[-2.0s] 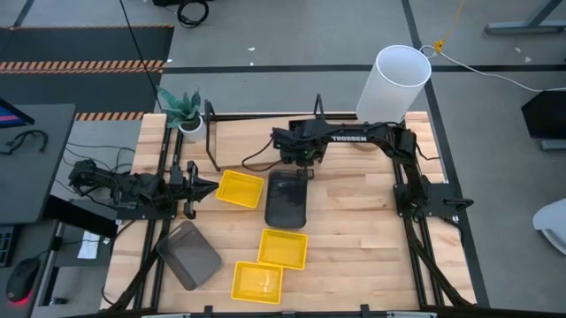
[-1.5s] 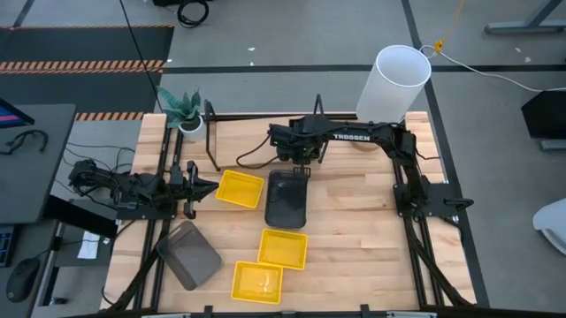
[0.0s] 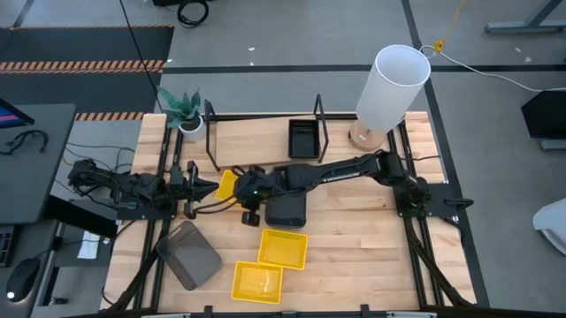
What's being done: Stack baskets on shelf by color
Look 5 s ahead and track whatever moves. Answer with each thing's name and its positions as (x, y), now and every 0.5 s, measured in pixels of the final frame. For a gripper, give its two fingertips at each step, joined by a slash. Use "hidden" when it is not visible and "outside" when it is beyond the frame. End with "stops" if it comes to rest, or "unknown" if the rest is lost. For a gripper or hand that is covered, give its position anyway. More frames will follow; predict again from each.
dark gray tray: (287, 200) (287, 200) (292, 200) (306, 200) (314, 201) stops
robot's right gripper: (237, 202)/(237, 197) (241, 206)/(242, 202) (251, 208)/(252, 200) (277, 208)/(278, 200) (275, 213)/(277, 205) (248, 240)/(247, 230) (259, 256)/(258, 248) (267, 282)/(264, 273) (284, 286)/(277, 280) stops

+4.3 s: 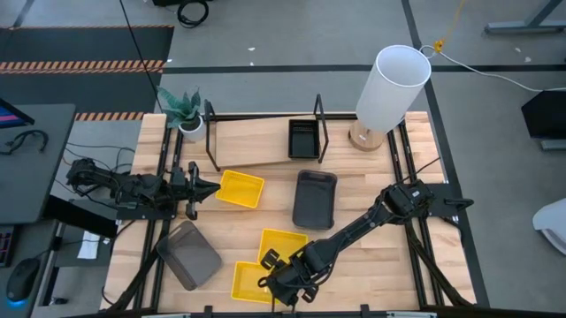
yellow basket: (257, 283) (257, 283) (255, 277) (253, 268) (263, 258) (279, 249) (287, 251) (283, 247) stops
robot's right gripper: (283, 286)/(277, 280) (283, 285)/(278, 282) (281, 284)/(280, 283) (272, 281)/(272, 281) (282, 269)/(281, 269) (299, 264)/(299, 264) (307, 264)/(306, 264) (299, 256)/(298, 255) (305, 254)/(301, 251) (301, 260)/(297, 256) (295, 256)/(291, 251)

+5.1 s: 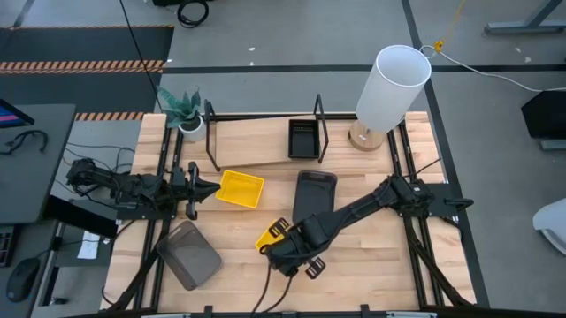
yellow basket: (283, 246) (283, 246) (283, 246) (283, 246) (282, 244) (276, 233) (270, 222) (268, 217) stops
yellow basket: (283, 246) (283, 246) (283, 246) (283, 246) (282, 244) (276, 233) (270, 222) (268, 217) stops
robot's right gripper: (292, 255)/(288, 251) (278, 251)/(275, 246) (262, 246)/(259, 241) (262, 245)/(259, 240) (277, 259)/(274, 255) (275, 251)/(272, 247) (265, 207)/(265, 202) (258, 198)/(258, 193) (249, 184)/(250, 179) (256, 169)/(257, 164) (259, 179)/(260, 171)

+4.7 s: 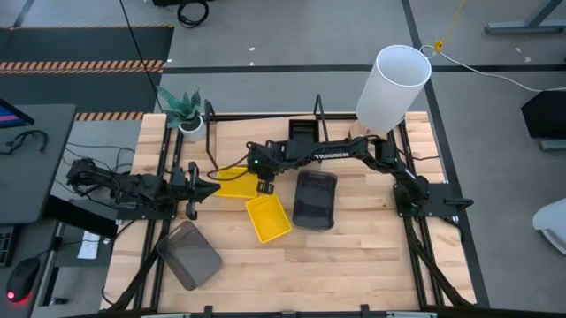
yellow basket: (236, 182) (236, 182) (236, 182) (236, 182) (236, 182) (236, 182) (236, 182) (236, 182) (238, 185) (241, 190) (245, 195)
robot's right gripper: (259, 173)/(260, 168) (259, 181)/(259, 172) (253, 181)/(254, 172) (251, 187)/(252, 178) (249, 195)/(251, 186) (268, 200)/(268, 191) (267, 195)/(268, 186) (253, 179)/(258, 171) (253, 183)/(259, 177) (254, 175)/(256, 174) (249, 176)/(249, 176)

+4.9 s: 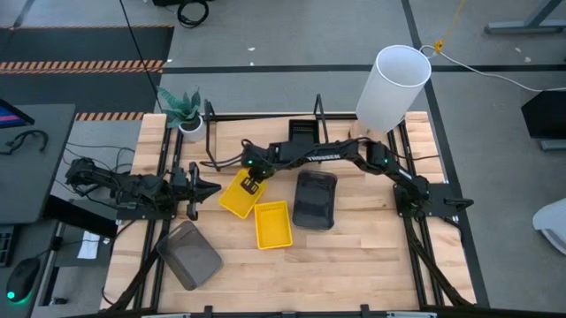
yellow basket: (243, 193) (254, 204) (265, 214) (272, 221) stops
robot's right gripper: (251, 175)/(252, 175) (245, 178)/(245, 178) (261, 196)/(261, 196) (271, 203)/(271, 202) (273, 205)/(273, 202) (265, 214)/(266, 208) (264, 244)/(265, 236) (270, 251)/(270, 243) (271, 256)/(271, 243) (269, 259)/(268, 248) (256, 266)/(256, 254)

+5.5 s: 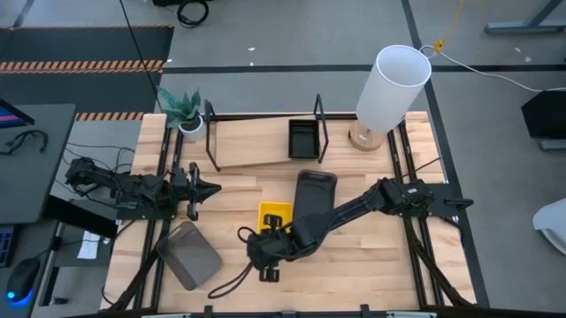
yellow basket: (274, 225) (274, 225) (274, 225) (274, 227) (274, 226) (274, 212) (273, 187) (273, 161) (273, 137) stops
yellow basket: (274, 225) (274, 225) (274, 225) (274, 227) (274, 226) (274, 212) (273, 187) (273, 161) (273, 137) stops
yellow basket: (274, 224) (274, 224) (274, 224) (274, 227) (274, 226) (274, 212) (273, 187) (273, 160) (273, 136) stops
robot's right gripper: (257, 256)/(258, 245) (266, 253)/(266, 243) (270, 255)/(270, 245) (271, 251)/(271, 250) (270, 250)/(270, 249) (271, 238)/(271, 238) (268, 209)/(268, 208) (267, 178)/(267, 177) (269, 157)/(269, 156) (269, 158)/(269, 157) (270, 162)/(270, 156)

